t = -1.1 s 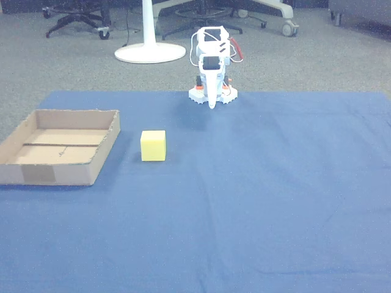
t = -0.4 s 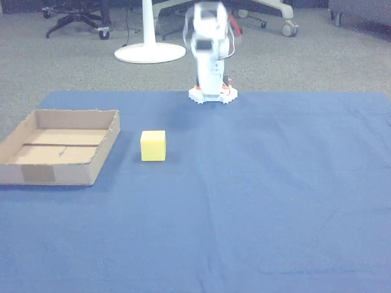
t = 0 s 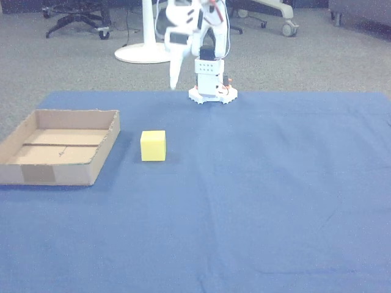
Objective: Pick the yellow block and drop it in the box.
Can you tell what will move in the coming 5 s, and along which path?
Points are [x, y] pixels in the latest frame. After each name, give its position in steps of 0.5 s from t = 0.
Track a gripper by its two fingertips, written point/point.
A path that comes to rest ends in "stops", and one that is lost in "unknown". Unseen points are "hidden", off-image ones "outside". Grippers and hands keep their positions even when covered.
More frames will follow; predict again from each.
yellow block: [153, 145] [153, 145] [129, 138] [99, 129] [68, 120] [61, 127] [59, 138] [58, 142] stops
white robot gripper: [173, 89]/[174, 86] [152, 123]/[157, 119] [122, 127]/[132, 123] [90, 123]/[104, 120] [59, 119]/[77, 117] [114, 112]/[125, 110] [190, 104]/[193, 102] [217, 108]/[217, 105] [213, 108]/[213, 105] stops

